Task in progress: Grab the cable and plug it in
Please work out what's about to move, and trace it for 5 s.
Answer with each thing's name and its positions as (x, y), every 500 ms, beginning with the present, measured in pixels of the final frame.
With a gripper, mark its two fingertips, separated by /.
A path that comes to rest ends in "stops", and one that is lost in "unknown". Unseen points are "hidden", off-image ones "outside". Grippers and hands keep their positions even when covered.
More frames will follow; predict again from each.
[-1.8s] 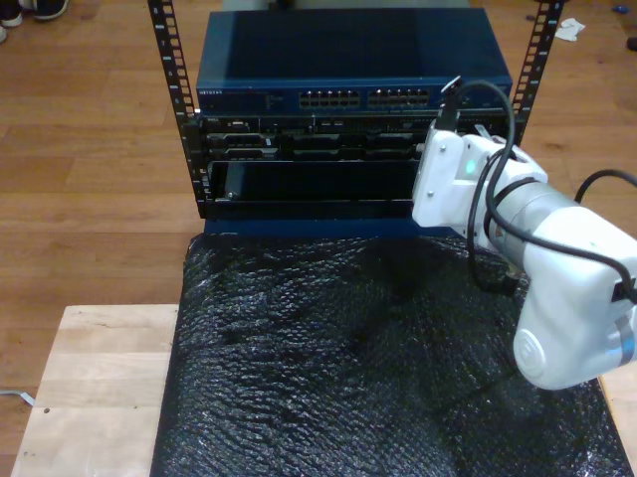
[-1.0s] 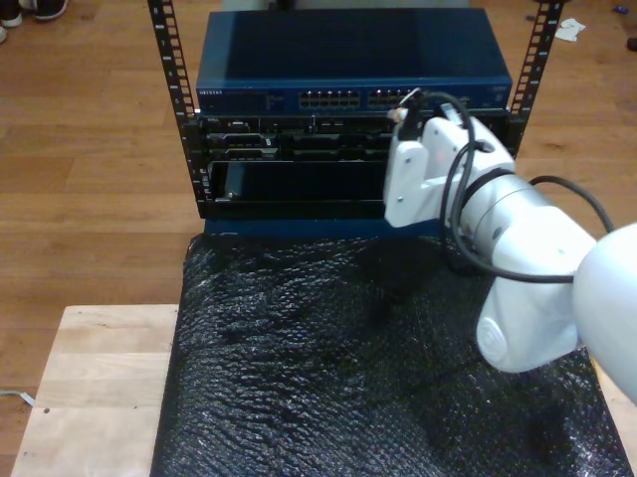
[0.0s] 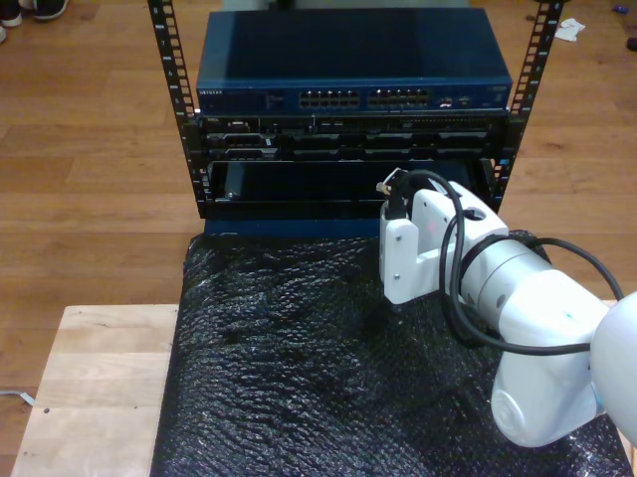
yellow ethernet cable: (523, 298) (516, 276) (513, 253) (513, 241) (518, 242) (522, 248) stops
robot's right gripper: (402, 200)/(402, 194) (403, 169)/(403, 162) (402, 136)/(403, 129) (398, 111)/(399, 105) (422, 105)/(423, 99) (435, 121)/(436, 115) (427, 111)/(428, 105) (437, 117)/(438, 112) stops

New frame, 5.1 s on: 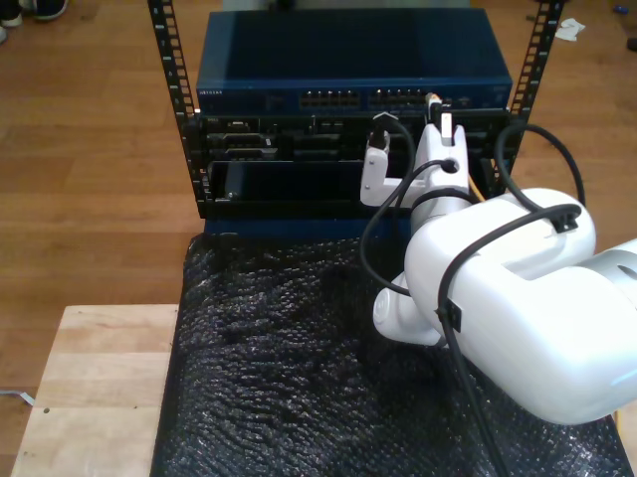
robot's right gripper: (437, 115)/(439, 109) (435, 114)/(436, 109) (430, 112)/(431, 107) (429, 113)/(431, 108) (429, 112)/(430, 107) (430, 113)/(431, 108) (431, 113)/(432, 108) (424, 109)/(425, 104) (424, 110)/(425, 104) (415, 114)/(418, 100) (425, 124)/(428, 102)

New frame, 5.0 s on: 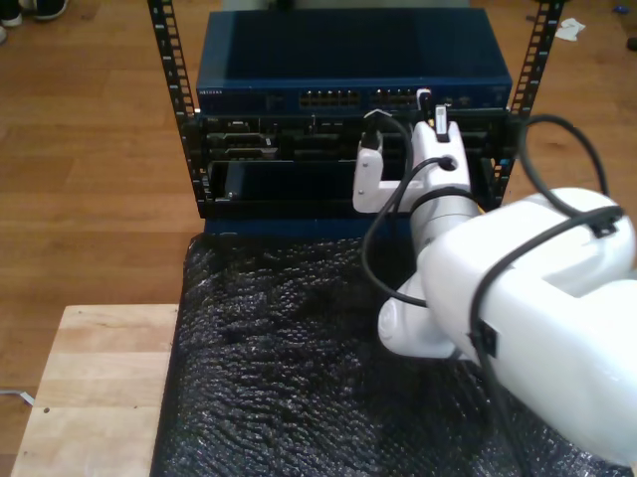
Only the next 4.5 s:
robot's right gripper: (425, 124)/(428, 102) (475, 159)/(484, 115) (574, 203)/(578, 139) outside outside outside outside outside outside outside

